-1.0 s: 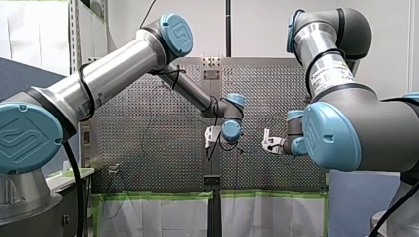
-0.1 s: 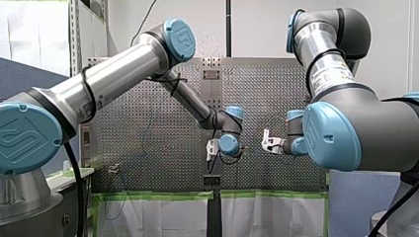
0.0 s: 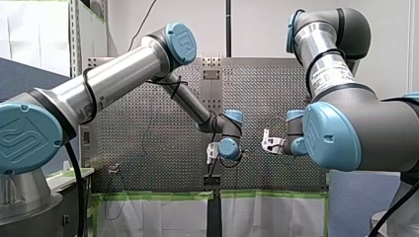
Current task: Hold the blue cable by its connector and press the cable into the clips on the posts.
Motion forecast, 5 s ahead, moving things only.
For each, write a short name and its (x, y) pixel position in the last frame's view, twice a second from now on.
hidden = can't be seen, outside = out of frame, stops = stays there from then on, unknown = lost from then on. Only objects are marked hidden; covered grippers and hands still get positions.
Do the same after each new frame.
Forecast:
robot's left gripper: (239, 154) (239, 152) (239, 152) (239, 152) (237, 152) (237, 152) (240, 154) (239, 151) (232, 138) (223, 125) (219, 116)

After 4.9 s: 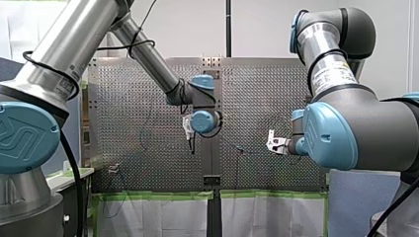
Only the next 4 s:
robot's left gripper: (219, 118) (219, 110) (210, 104) (200, 132) (190, 149) stops
robot's right gripper: (277, 149) (279, 150) (281, 140) (283, 130) stops

